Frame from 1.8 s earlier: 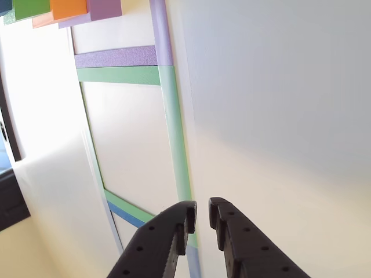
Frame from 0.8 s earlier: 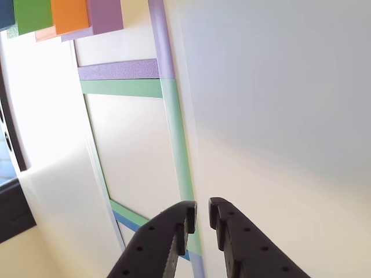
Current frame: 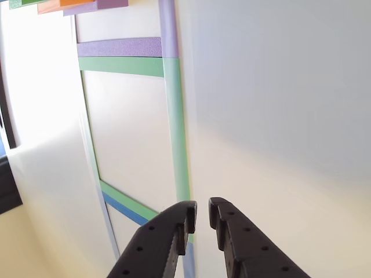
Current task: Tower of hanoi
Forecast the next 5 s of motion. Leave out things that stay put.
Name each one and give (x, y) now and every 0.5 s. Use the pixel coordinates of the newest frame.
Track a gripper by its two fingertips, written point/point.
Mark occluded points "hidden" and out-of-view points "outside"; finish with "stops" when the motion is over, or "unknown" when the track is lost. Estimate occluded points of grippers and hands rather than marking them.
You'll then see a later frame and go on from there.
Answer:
blue cube: hidden hidden hidden (216, 132) (154, 134) (112, 141) (98, 140) (116, 167) (127, 167) (141, 206) (148, 221)
green cube: (28, 0) (99, 53) (171, 107) (214, 147) (153, 148) (114, 157) (101, 161) (117, 193) (128, 200) (141, 239) (148, 253)
black robot gripper: (192, 203)/(213, 200) (192, 203)/(213, 200) (192, 203)/(213, 200) (192, 203)/(213, 200) (183, 202)/(213, 200) (130, 202)/(213, 200) (55, 206)/(213, 200) (23, 213)/(213, 200) (17, 215)/(213, 200) (15, 216)/(213, 200) (35, 211)/(213, 200)

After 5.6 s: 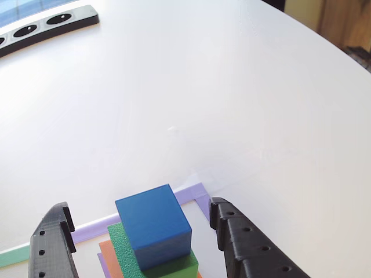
blue cube: (155, 226) (162, 224) (174, 219) (181, 215) stops
green cube: (154, 258) (158, 258) (165, 257) (174, 253) hidden (222, 126) (239, 105) (285, 106) (342, 124) (369, 128) (370, 124)
black robot gripper: (64, 204)/(213, 200) (93, 202)/(214, 200) (125, 201)/(215, 200) (147, 200)/(215, 200) stops

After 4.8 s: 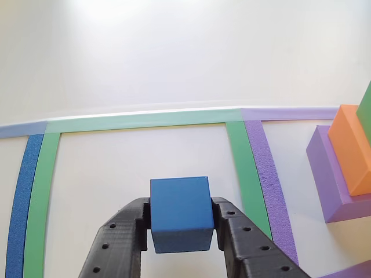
blue cube: (181, 215) (181, 215) (179, 212) (181, 229) (176, 247) (144, 215) (90, 141) (65, 159) (44, 215) hidden hidden
green cube: (370, 123) hidden hidden hidden (347, 201) (288, 159) (176, 81) (145, 88) (128, 150) (114, 203) (122, 214)
black robot gripper: (147, 200)/(215, 200) (147, 200)/(215, 200) (141, 200)/(214, 200) (81, 204)/(213, 200) (136, 203)/(213, 200) (178, 202)/(213, 200) (183, 203)/(213, 200) (125, 201)/(213, 200) (53, 207)/(213, 200) (11, 217)/(213, 200) (1, 223)/(213, 200)

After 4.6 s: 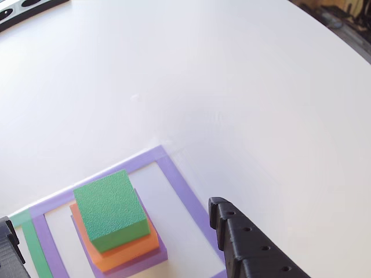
green cube: (112, 211) (124, 214) (127, 199) (141, 208) (152, 218) (154, 228) (163, 229) (169, 227) (172, 224) stops
black robot gripper: (5, 219)/(213, 200) (0, 224)/(213, 200) (0, 224)/(213, 200) (0, 224)/(213, 200) (5, 221)/(213, 200) (34, 212)/(213, 200) (83, 205)/(213, 200) (117, 200)/(214, 200) (123, 200)/(215, 200) stops

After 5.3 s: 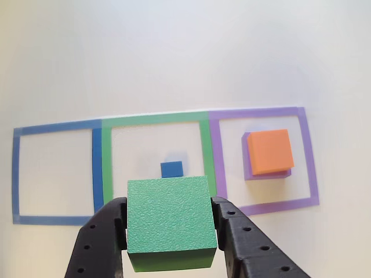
blue cube: (172, 173) (230, 152) (277, 177) (322, 245) (359, 273) hidden hidden hidden hidden hidden (185, 109)
green cube: (172, 224) (172, 224) (172, 224) (172, 224) (172, 224) (171, 224) (170, 224) (169, 225) (163, 260) (122, 215) (57, 110)
black robot gripper: (123, 200)/(215, 200) (123, 200)/(215, 200) (123, 200)/(215, 200) (123, 200)/(215, 200) (123, 200)/(215, 200) (116, 201)/(215, 200) (104, 201)/(214, 200) (91, 201)/(213, 200) (87, 202)/(213, 200) (123, 202)/(213, 200) (183, 203)/(213, 200)

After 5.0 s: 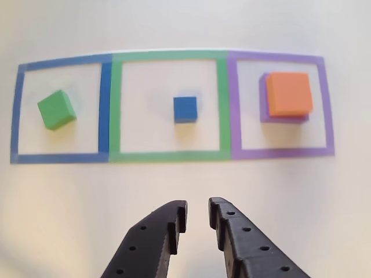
blue cube: (185, 109) (149, 140) (112, 170) (85, 196) (96, 207) (106, 219) (112, 222) (120, 223) (130, 224) (138, 222) (181, 224)
black robot gripper: (183, 203)/(213, 200) (118, 211)/(213, 200) (52, 218)/(213, 200) (0, 224)/(213, 200) (2, 222)/(213, 200) (5, 220)/(213, 200) (15, 216)/(213, 200) (30, 211)/(213, 200) (59, 207)/(213, 200) (98, 201)/(213, 200) (148, 200)/(213, 200)

